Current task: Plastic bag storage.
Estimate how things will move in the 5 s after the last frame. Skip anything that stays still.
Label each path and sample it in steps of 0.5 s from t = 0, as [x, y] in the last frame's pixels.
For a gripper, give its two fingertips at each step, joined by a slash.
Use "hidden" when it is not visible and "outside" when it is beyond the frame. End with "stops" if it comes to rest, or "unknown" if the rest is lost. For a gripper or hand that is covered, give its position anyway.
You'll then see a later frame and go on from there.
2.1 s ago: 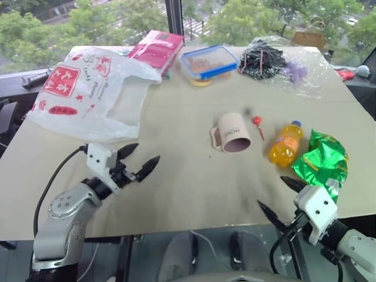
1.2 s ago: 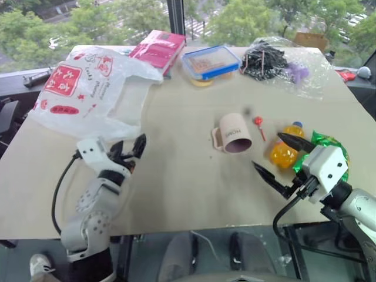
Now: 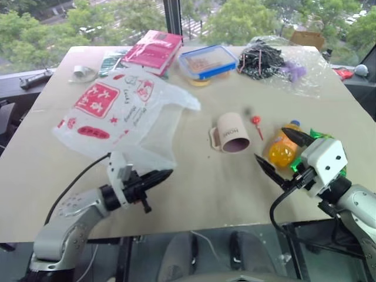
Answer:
white plastic bag with red print: [126, 119] [127, 124] [129, 128] [135, 127] [139, 126] [136, 128] [138, 126] [132, 128] [132, 128] [134, 127] [136, 126]
pink mug: [232, 133] [232, 133] [232, 133] [237, 133] [239, 134] [239, 134] [241, 134] [234, 133] [234, 133] [237, 133] [238, 133]
green snack packet: [323, 164] [323, 164] [323, 164] [326, 167] [328, 169] [329, 168] [333, 169] [324, 164] [324, 164] [328, 166] [329, 166]
red lollipop: [257, 126] [257, 126] [257, 126] [262, 126] [265, 127] [265, 128] [269, 128] [259, 126] [259, 126] [262, 126] [264, 127]
orange soda bottle: [284, 145] [284, 145] [284, 145] [289, 147] [292, 148] [291, 148] [295, 148] hidden hidden [291, 146] [291, 146]
left gripper: [171, 170]/[173, 170] [153, 184]/[159, 193] [136, 199]/[147, 219] [130, 147]/[144, 162] [119, 78]/[140, 76] outside outside [190, 75]/[210, 76] [164, 115]/[190, 118] [137, 129]/[162, 145] [139, 133]/[155, 146]
right gripper: [254, 153]/[281, 128] [248, 153]/[273, 128] [241, 153]/[264, 127] [242, 138]/[267, 112] [246, 120]/[275, 97] [245, 121]/[275, 101] [245, 125]/[273, 106] [236, 134]/[262, 115] [236, 139]/[261, 119] [234, 154]/[254, 127] [238, 176]/[254, 143]

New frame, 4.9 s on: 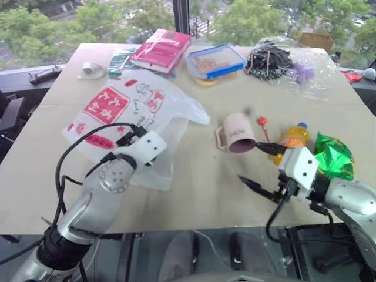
white plastic bag with red print: [136, 127] [136, 124] [134, 110] [136, 110] [135, 111] [136, 113] [146, 118] [149, 121] [155, 122] [163, 120] [168, 120]
pink mug: [238, 133] [238, 133] [237, 133] [243, 130] [238, 129] [208, 121] [180, 112] [170, 108] [172, 108] [175, 110] [177, 109]
green snack packet: [329, 166] [329, 166] [327, 166] [329, 166] [328, 166] [327, 166] [324, 165] [321, 164] [322, 164] [327, 166] [329, 165]
red lollipop: [264, 127] [264, 127] [263, 126] [264, 127] hidden [263, 126] [260, 125] [256, 124] [257, 125] [262, 126] [264, 127]
orange soda bottle: [291, 146] [291, 146] [291, 146] [293, 147] [292, 147] [291, 146] [288, 145] [284, 144] [285, 144] [290, 146] [292, 147]
left gripper: [139, 133]/[157, 148] [142, 136]/[146, 139] [135, 83]/[140, 84] [137, 86]/[141, 86] [139, 87]/[143, 88] [152, 89]/[156, 90] [165, 92]/[169, 93] [174, 99]/[177, 100] [178, 101]/[181, 102] [183, 99]/[186, 100] [189, 99]/[192, 100]
right gripper: [237, 175]/[253, 143] [242, 178]/[258, 146] [235, 170]/[251, 142] [234, 147]/[253, 126] [240, 141]/[250, 130] [218, 124]/[224, 114] [188, 116]/[194, 106] [177, 111]/[182, 102] [184, 115]/[194, 97] [235, 129]/[257, 106] [305, 187]/[321, 164]

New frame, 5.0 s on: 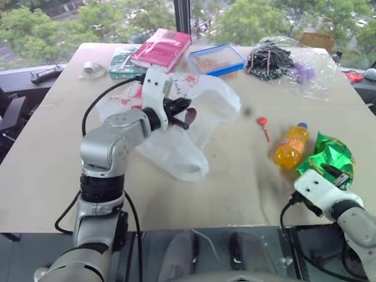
white plastic bag with red print: [168, 120] [168, 120] [169, 119] [169, 117] [167, 117] [165, 118] [163, 118] [162, 121] [154, 121] [157, 124] [160, 121]
green snack packet: [329, 165] [334, 160] [292, 144] [232, 125] [203, 116] [199, 115] [195, 113] [187, 122] [174, 117] [167, 125] [170, 127]
red lollipop: [264, 127] [264, 127] [264, 127] [264, 127] [263, 127] [261, 126] hidden [259, 125] hidden [254, 124] [255, 124]
orange soda bottle: [292, 147] [292, 147] [292, 147] [292, 147] [292, 146] [290, 146] [287, 145] [286, 144] stops
left gripper: [189, 99]/[192, 100] [189, 98]/[192, 99] [191, 98]/[194, 100] [196, 99]/[198, 100] [195, 94]/[198, 95] [193, 85]/[196, 87] [191, 84]/[194, 86] [190, 91]/[192, 93] [185, 99]/[187, 101] [182, 105]/[185, 107] [182, 102]/[184, 103]
right gripper: [305, 187]/[321, 164] [325, 172]/[329, 169] [293, 150]/[296, 147] [246, 125]/[249, 122] [216, 115]/[219, 113] [201, 115]/[204, 113] [195, 109]/[198, 107] [191, 119]/[194, 117] [180, 108]/[183, 105] [174, 119]/[177, 115] [180, 126]/[188, 119]

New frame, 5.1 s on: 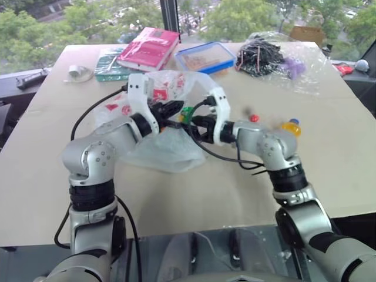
green snack packet: [170, 127] [174, 129] [178, 129] [178, 129] [177, 129] [174, 126] [174, 123] [176, 123] stops
red lollipop: [256, 124] [256, 124] [259, 125] [234, 118] [199, 108] hidden hidden hidden hidden hidden hidden
orange soda bottle: [285, 143] [288, 144] [292, 146] [301, 148] [307, 149] [303, 148] [303, 149] [303, 150] [302, 150] [289, 154] [263, 161]
left gripper: [182, 101]/[184, 102] [186, 98]/[188, 100] [189, 97]/[192, 98] [188, 95]/[190, 96] [186, 90]/[189, 92] [186, 93]/[189, 94] [186, 95]/[189, 96] [190, 97]/[193, 98] [194, 98]/[196, 100] [192, 99]/[195, 100] [190, 96]/[193, 97]
right gripper: [182, 127]/[191, 119] [212, 129]/[221, 121] [246, 130]/[254, 124] [235, 122]/[238, 120] [199, 113]/[202, 110] [199, 109]/[207, 101] [224, 110]/[243, 101] [277, 126]/[304, 125] [292, 140]/[313, 136] [280, 142]/[301, 137] [256, 158]/[278, 144]

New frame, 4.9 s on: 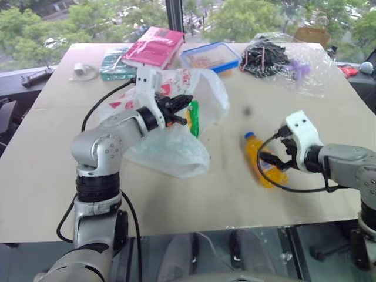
white plastic bag with red print: [163, 121] [163, 121] [163, 121] [160, 122] [156, 123] [153, 123] [153, 123] [154, 122] [154, 122] [153, 121] [158, 116]
green snack packet: [177, 123] [177, 123] [175, 123] [164, 125] [154, 128] [150, 130] stops
orange soda bottle: [264, 161] [257, 161] [248, 157] [211, 139] [174, 121] [172, 121] [174, 122] stops
left gripper: [190, 95]/[193, 96] [191, 97]/[194, 98] [189, 97]/[192, 98] [184, 94]/[187, 95] [179, 92]/[182, 93] [171, 94]/[174, 95] [171, 93]/[174, 94] [172, 93]/[175, 94] [173, 125]/[177, 132] [176, 178]/[180, 193] [192, 154]/[200, 162]
right gripper: [258, 154]/[281, 139] [248, 170]/[269, 157] [242, 171]/[260, 154] [208, 151]/[223, 134] [174, 131]/[185, 115] [176, 125]/[193, 105] [202, 108]/[224, 96] [215, 99]/[227, 92] [220, 96]/[224, 92] [222, 96]/[225, 93] [226, 95]/[229, 93]

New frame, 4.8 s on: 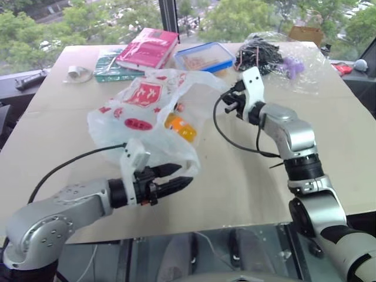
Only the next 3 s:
white plastic bag with red print: [153, 121] [164, 107] [216, 58] [264, 69] [277, 108] [279, 129] [284, 132]
green snack packet: [150, 130] hidden [222, 90] [239, 101] [250, 118] [254, 124] [257, 124]
orange soda bottle: [174, 122] [176, 122] [235, 86] [259, 95] [267, 131] [268, 151] [271, 153]
left gripper: [182, 166]/[193, 178] [207, 136]/[210, 137] outside [161, 0]/[167, 4] [182, 57]/[192, 62] [188, 108]/[203, 119] [175, 124]/[193, 139]
right gripper: [222, 97]/[226, 94] [231, 93]/[234, 90] outside outside [289, 144]/[301, 133] [285, 159]/[305, 144] [287, 186]/[314, 167]

